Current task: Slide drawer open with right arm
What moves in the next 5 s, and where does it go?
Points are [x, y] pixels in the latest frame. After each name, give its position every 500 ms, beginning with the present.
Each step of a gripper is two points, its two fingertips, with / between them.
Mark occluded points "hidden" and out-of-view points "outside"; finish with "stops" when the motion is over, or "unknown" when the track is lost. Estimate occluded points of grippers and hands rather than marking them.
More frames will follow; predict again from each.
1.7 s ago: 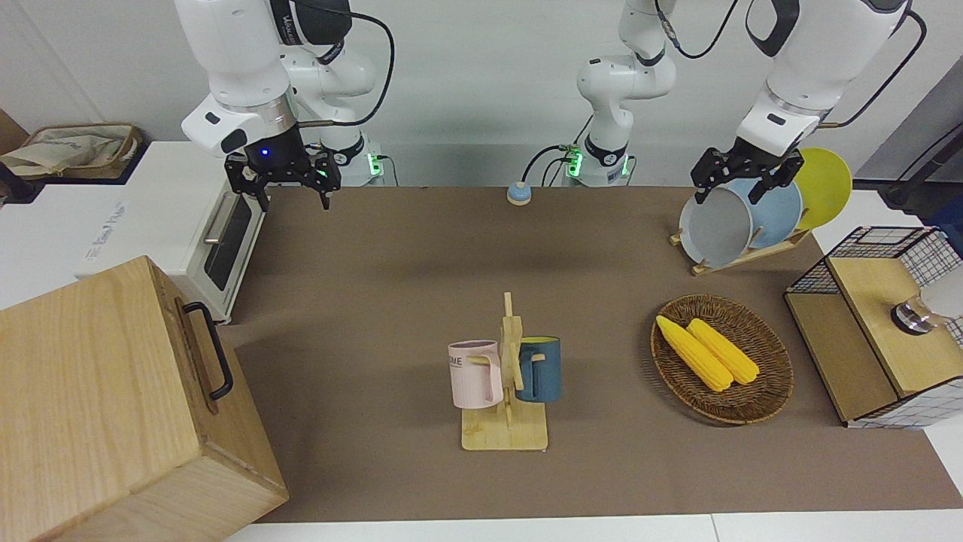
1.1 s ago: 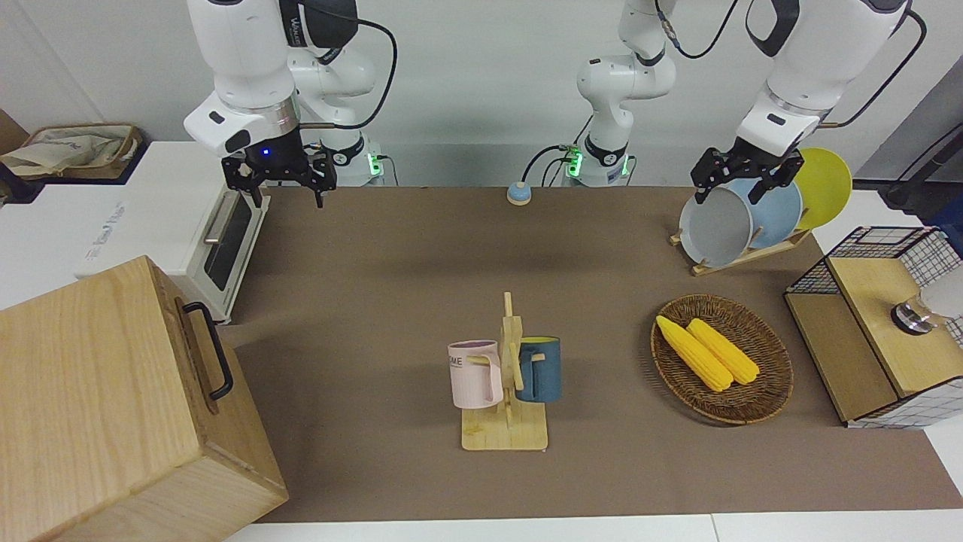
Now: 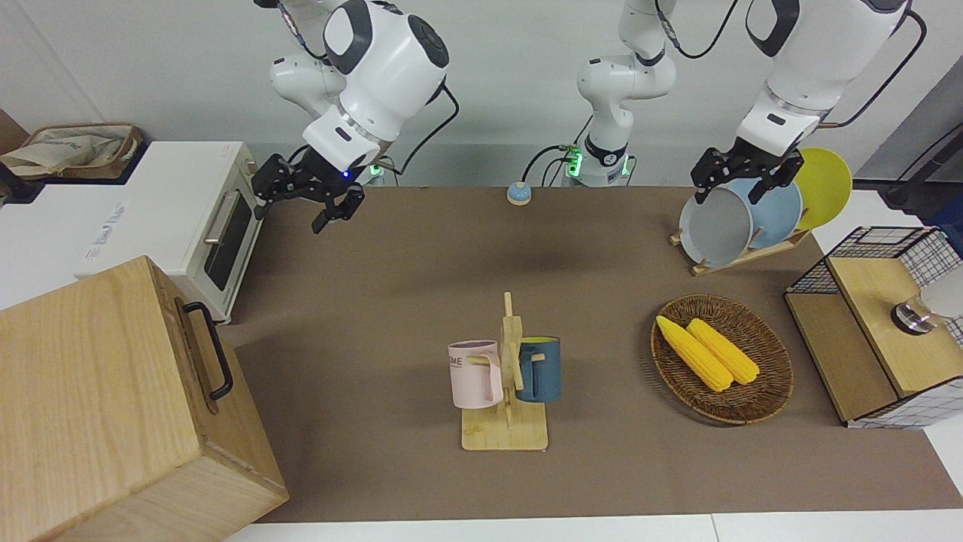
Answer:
wooden drawer with black handle: [120, 403] [120, 403] [120, 403] [120, 403] [120, 403] [120, 403] [120, 403] [121, 403] [167, 384] [226, 358] [261, 341]
small green packet: hidden hidden hidden hidden hidden hidden hidden hidden [215, 340] [269, 317] [306, 301]
robot's right gripper: [260, 215]/[313, 228] [265, 247]/[308, 264] [262, 287]/[293, 306] [237, 318]/[267, 341] [208, 328]/[237, 352] [201, 336]/[227, 358] [202, 355]/[208, 361] [203, 356]/[208, 361] [239, 341]/[243, 346] [320, 303]/[323, 309] [356, 288]/[358, 293]

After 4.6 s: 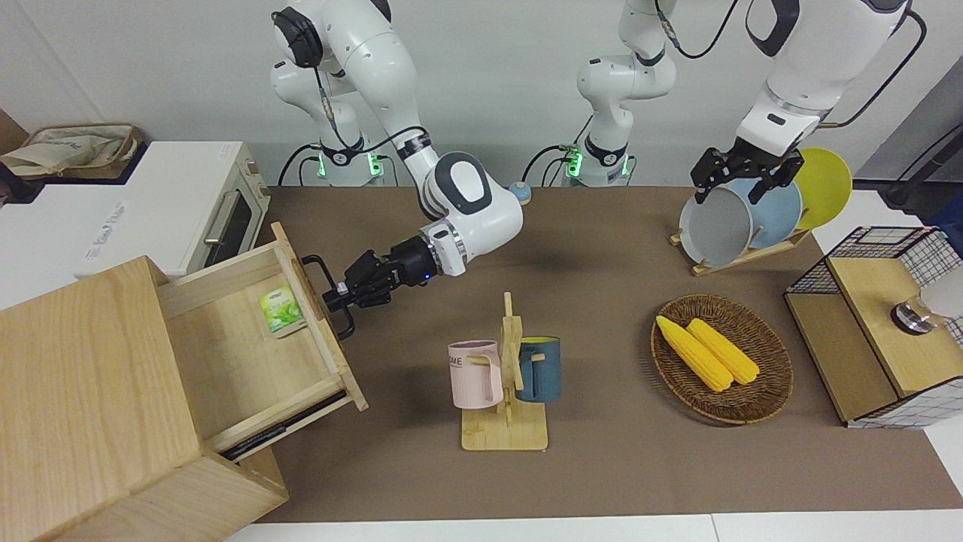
wooden drawer with black handle: [238, 352] [267, 338] stops
small green packet: [281, 312] [312, 299] stops
robot's right gripper: [328, 300]/[331, 305] [359, 287]/[361, 292] [366, 284]/[368, 289] [371, 282]/[374, 288] [380, 270]/[387, 291] [387, 264]/[396, 288] [402, 234]/[421, 258] [386, 206]/[421, 227] [351, 196]/[403, 210] [306, 194]/[363, 199] [254, 203]/[311, 204]

